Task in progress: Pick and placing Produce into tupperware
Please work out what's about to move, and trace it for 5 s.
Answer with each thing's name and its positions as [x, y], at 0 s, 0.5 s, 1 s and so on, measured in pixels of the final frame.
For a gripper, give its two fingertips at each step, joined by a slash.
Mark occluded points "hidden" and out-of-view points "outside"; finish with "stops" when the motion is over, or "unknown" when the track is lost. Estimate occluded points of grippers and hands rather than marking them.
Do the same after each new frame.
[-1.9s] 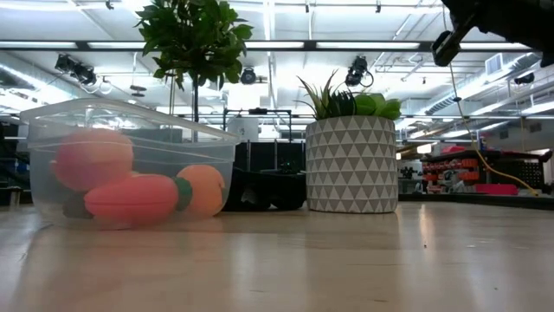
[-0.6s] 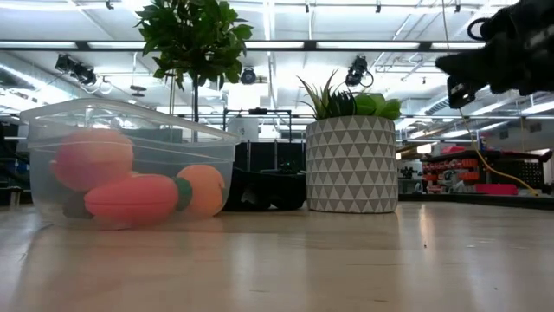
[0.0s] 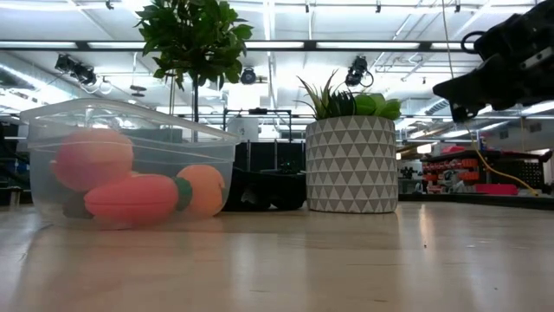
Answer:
robot's left gripper: outside outside outside outside outside outside outside outside [166, 36]/[166, 36] [164, 54]/[164, 54] outside

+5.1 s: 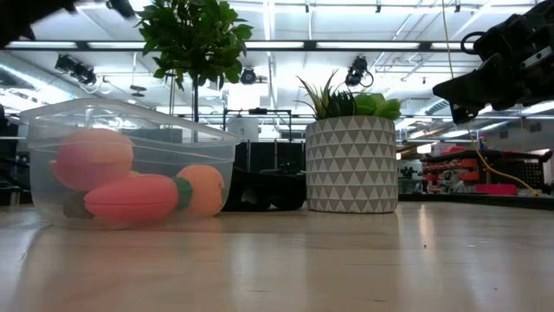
robot's left gripper: outside outside outside [140, 60]/[140, 60] [140, 74]/[140, 74] [141, 75]/[139, 72] stops

